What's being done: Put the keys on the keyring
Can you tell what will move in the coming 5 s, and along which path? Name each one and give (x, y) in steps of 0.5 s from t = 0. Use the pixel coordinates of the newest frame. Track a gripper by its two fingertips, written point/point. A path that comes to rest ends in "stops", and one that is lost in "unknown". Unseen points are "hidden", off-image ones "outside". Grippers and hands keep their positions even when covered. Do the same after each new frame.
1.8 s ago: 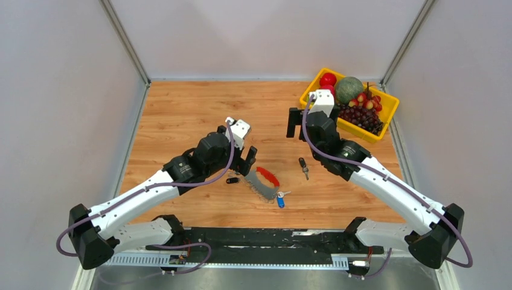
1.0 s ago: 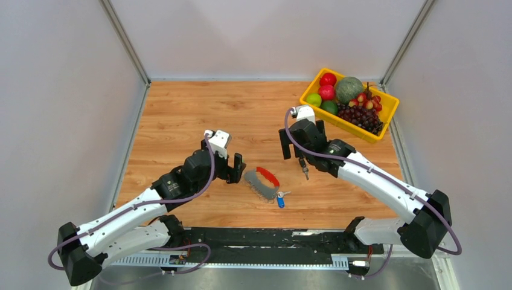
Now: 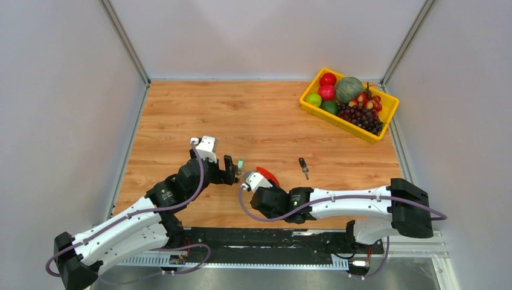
red-handled metal keyring with tagged keys: (261, 183) (261, 183) (261, 183) (261, 183) (261, 183) (261, 183) (261, 181) (257, 179) (252, 176) (246, 178) (246, 182)
robot's left gripper: (215, 161)/(236, 165) (214, 162)/(235, 166) (215, 163)/(236, 167) (215, 163)/(237, 167) (216, 164)/(238, 169) (217, 164)/(238, 169) (216, 163)/(237, 168) (210, 154)/(232, 158) (210, 153)/(230, 160) (216, 154)/(235, 165) (225, 155)/(240, 171)
robot's right gripper: (267, 208)/(276, 197) (269, 212)/(276, 203) (269, 207)/(275, 200) (268, 204)/(272, 198) (269, 200)/(273, 196) (271, 199)/(272, 198) (270, 198)/(270, 198) (260, 182)/(261, 182) (252, 165)/(252, 165) (244, 158)/(244, 158) (243, 166)/(243, 166)

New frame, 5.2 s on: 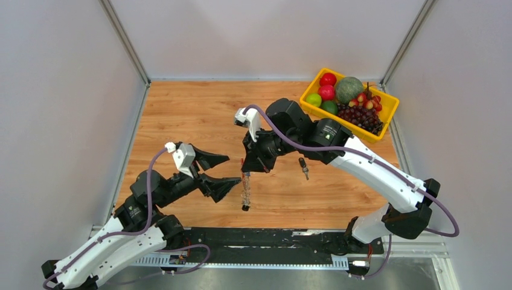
red-handled metal keyring with tagged keys: (246, 184) (244, 189) (243, 193) (242, 198) (243, 198) (245, 196) (246, 188) (246, 180) (243, 175) (238, 179) (237, 181)
robot's left gripper: (229, 157)/(241, 177) (233, 162)/(241, 185) (237, 172)/(239, 185) (241, 179)/(242, 186) (241, 183)/(241, 183) (241, 183)/(241, 183) (242, 181)/(242, 181) (241, 172)/(241, 172) (235, 170)/(235, 170) stops
robot's right gripper: (243, 168)/(243, 168) (243, 170)/(243, 170) (241, 175)/(241, 175) (240, 179)/(240, 179) (239, 181)/(239, 181) (238, 182)/(238, 178) (252, 173)/(256, 156) (254, 186)/(256, 174) (244, 185)/(245, 176) (235, 179)/(236, 171) (234, 179)/(235, 170)

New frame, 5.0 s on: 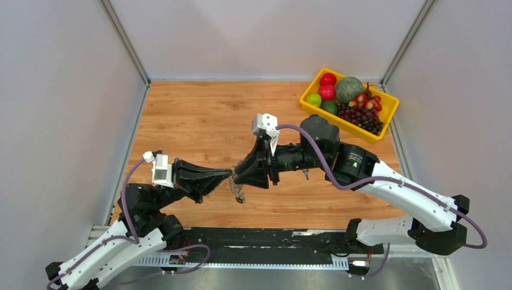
red-handled metal keyring with tagged keys: (237, 181) (236, 185) (243, 190) (238, 188) (239, 186) (239, 187) (237, 187) (235, 195) (238, 210) stops
robot's left gripper: (231, 171)/(231, 171) (231, 173)/(231, 173) (233, 174)/(233, 174) (233, 173)/(233, 173) (233, 173)/(233, 173) (233, 172)/(233, 172) (233, 170)/(234, 182) (223, 172)/(226, 192) (232, 182)/(232, 203) (234, 193)/(234, 203) (233, 197)/(233, 200)
robot's right gripper: (235, 179)/(236, 169) (236, 177)/(237, 166) (232, 176)/(233, 168) (237, 174)/(238, 168) (236, 176)/(236, 169) (235, 173)/(235, 173) (237, 173)/(237, 173) (241, 184)/(241, 184) (240, 198)/(240, 198) (235, 200)/(235, 200) (234, 199)/(234, 199)

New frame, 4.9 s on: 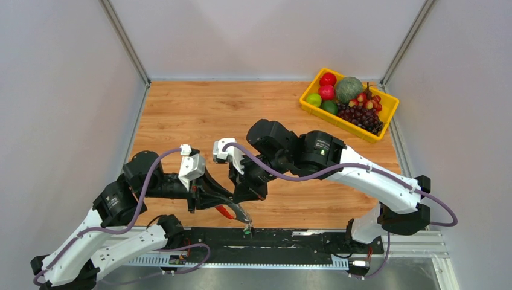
red-handled metal keyring with tagged keys: (235, 212) (242, 206) (250, 201) (252, 196) (247, 190) (240, 182) (237, 177) (237, 174) (233, 177) (226, 181) (208, 183)
robot's left gripper: (234, 197)/(234, 200) (233, 196)/(233, 196) (235, 189)/(235, 189) (232, 182)/(232, 182) (235, 166)/(235, 166) (232, 165)/(232, 165) (230, 153)/(230, 153) (228, 149)/(228, 149) (225, 152)/(225, 152) (216, 158)/(216, 158) (200, 164)/(200, 164)
robot's right gripper: (235, 199)/(235, 199) (235, 197)/(235, 197) (242, 190)/(246, 175) (251, 184)/(254, 166) (242, 185)/(244, 171) (238, 177)/(238, 176) (233, 169)/(234, 168) (236, 163)/(237, 162) (242, 164)/(255, 150) (242, 175)/(249, 157) (226, 194)/(228, 172)

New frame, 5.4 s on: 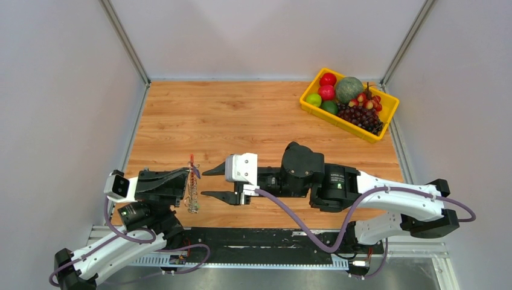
red-handled metal keyring with tagged keys: (192, 186) (199, 190) (196, 195) (197, 191) (209, 184) (230, 196) (241, 211) (238, 212) (240, 207) stops
robot's left gripper: (187, 169)/(187, 169) (184, 171)/(184, 171) (183, 173)/(183, 173) (183, 174)/(183, 174) (197, 162)/(196, 177) (211, 157)/(214, 168) (229, 179)/(231, 188) (229, 190)/(229, 199) (230, 192)/(231, 200) (231, 196)/(231, 196) (232, 193)/(232, 193)
robot's right gripper: (202, 190)/(203, 172) (193, 179)/(194, 164) (188, 179)/(189, 172) (188, 174)/(188, 174) (210, 159)/(210, 159) (234, 179)/(234, 178) (240, 190)/(240, 190) (237, 193)/(237, 193) (233, 193)/(233, 193) stops

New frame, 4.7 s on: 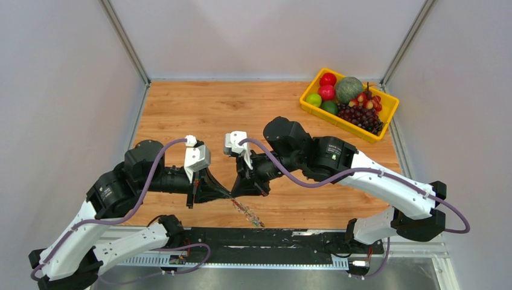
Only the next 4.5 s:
red-handled metal keyring with tagged keys: (245, 211) (236, 200) (229, 192) (228, 191) (224, 191) (219, 189) (221, 190) (220, 193) (225, 188) (246, 185)
robot's left gripper: (231, 195)/(231, 195) (230, 190)/(230, 190) (223, 182)/(223, 182) (219, 174)/(219, 174) (216, 174)/(216, 174) (213, 175)/(213, 175) (214, 174)/(214, 174) (213, 174)/(213, 174) (214, 168)/(214, 179) (213, 160)/(215, 181)
robot's right gripper: (232, 194)/(232, 194) (234, 192)/(235, 178) (243, 182)/(243, 165) (231, 186)/(231, 173) (222, 180)/(222, 172) (221, 178)/(221, 170) (217, 178)/(217, 171) (216, 176)/(216, 174) (217, 173)/(217, 173) (246, 171)/(246, 171)

